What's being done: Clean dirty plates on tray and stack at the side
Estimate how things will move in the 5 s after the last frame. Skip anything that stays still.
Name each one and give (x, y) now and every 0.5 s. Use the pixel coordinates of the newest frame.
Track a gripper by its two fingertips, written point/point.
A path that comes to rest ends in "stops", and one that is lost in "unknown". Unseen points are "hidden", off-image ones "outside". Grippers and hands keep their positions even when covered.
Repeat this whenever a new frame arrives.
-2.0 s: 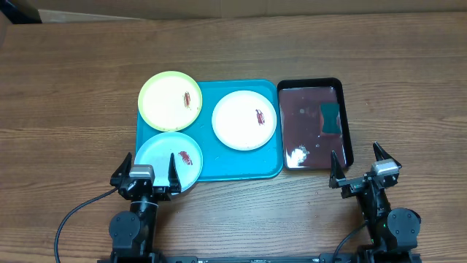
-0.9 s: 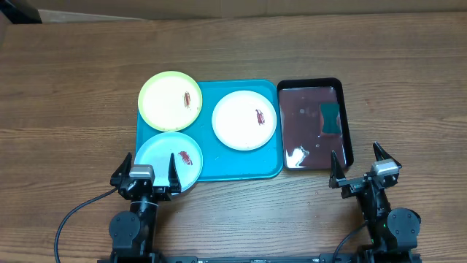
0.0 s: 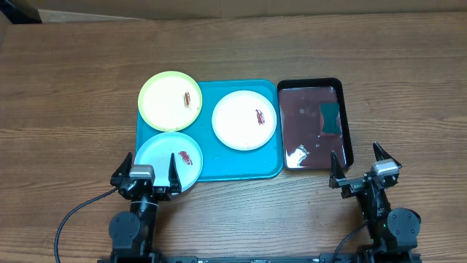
robot's left gripper: (133, 154)/(172, 154) (155, 152)/(189, 159) (138, 132)/(180, 137) (173, 109)/(188, 103) (200, 121)/(206, 120) (199, 118)/(210, 116) (198, 121)/(209, 119) (197, 122)/(209, 120) (206, 121)/(217, 119) stops
robot's right gripper: (333, 152)/(373, 144) (333, 152)/(373, 144) (333, 152)/(373, 144) (333, 152)/(373, 144) (333, 152)/(373, 144) (333, 152)/(373, 144) (334, 149)/(373, 137) (333, 97)/(372, 96) (330, 111)/(352, 116) (319, 113)/(337, 115) (322, 118)/(340, 119)

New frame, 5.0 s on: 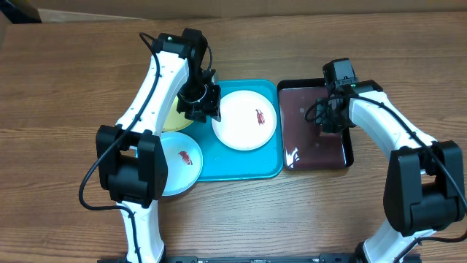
green sponge: (330, 118) (330, 120) (328, 121) (327, 123) (326, 128) (325, 133) (324, 138) (323, 140) (322, 141) (324, 139) (325, 138)
robot's right gripper: (322, 118)/(340, 119) (319, 120)/(337, 121) (318, 126)/(337, 127) (318, 131)/(337, 132) (326, 137)/(326, 137) (320, 142)/(330, 143) (314, 131)/(335, 132) (322, 136)/(323, 136) (310, 129)/(333, 131) (317, 127)/(324, 128) (310, 121)/(331, 123)

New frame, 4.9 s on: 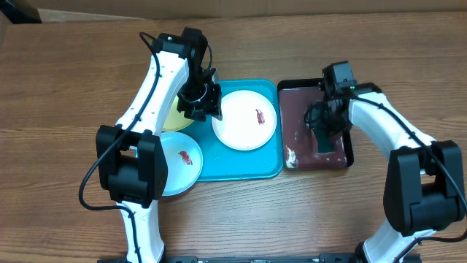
green sponge: (325, 138) (326, 138) (326, 138) (325, 138) (324, 126) stops
robot's left gripper: (206, 120)/(221, 118) (205, 120)/(220, 118) (205, 120)/(220, 118) (205, 119)/(220, 117) (205, 114)/(221, 112) (205, 110)/(219, 109) (204, 111)/(216, 109) (208, 125)/(217, 124) (209, 127)/(215, 127) (209, 125)/(213, 124) (207, 124)/(210, 123)
robot's right gripper: (310, 123)/(330, 125) (313, 132)/(331, 134) (316, 138)/(328, 139) (322, 140)/(322, 140) (320, 120)/(320, 120) stops

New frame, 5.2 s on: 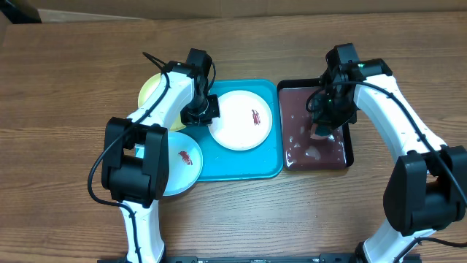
green sponge: (323, 125) (323, 126) (325, 120) (325, 119) (323, 118) (322, 121) (311, 117) (285, 95) hidden (252, 117) (253, 119)
robot's right gripper: (320, 123)/(320, 123) (320, 124)/(320, 124) (322, 118)/(322, 118) (320, 119)/(321, 119) (319, 117)/(320, 117) (320, 119)/(320, 119) (316, 134)/(316, 134) (284, 91)/(285, 91) (250, 101)/(250, 101) (256, 111)/(256, 111) (259, 114)/(259, 114)

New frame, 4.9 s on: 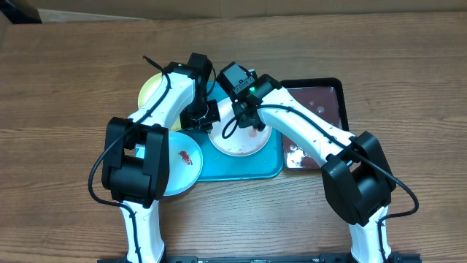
green sponge: (253, 118) (254, 124) (255, 130) (255, 129) (255, 127) (256, 124) (255, 123) (250, 123) (251, 123) (276, 124) (302, 126)
robot's right gripper: (258, 114)/(259, 114) (259, 118)/(260, 118) (258, 123)/(260, 122) (256, 124)/(264, 122) (253, 121)/(262, 118) (255, 121)/(261, 119) (261, 118)/(261, 118) (256, 121)/(256, 121) (236, 129)/(237, 129) (257, 102)/(257, 102) (322, 111)/(322, 111)

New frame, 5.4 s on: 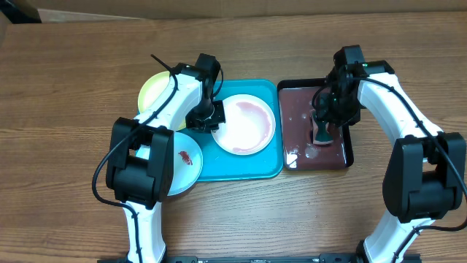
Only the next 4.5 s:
white plate: (243, 125) (243, 123) (243, 122) (260, 108) (281, 92) (297, 79) (306, 70) (314, 61) (314, 62) (312, 58)
robot's left gripper: (210, 131)/(214, 130) (210, 130)/(216, 129) (213, 130)/(213, 130) (202, 87)/(202, 87) (239, 75)/(240, 75) (266, 74)/(266, 74) (291, 70)/(291, 70) (291, 65)/(291, 65) stops
robot's right gripper: (316, 120)/(333, 122) (339, 99)/(361, 106) (363, 97)/(395, 113) stops

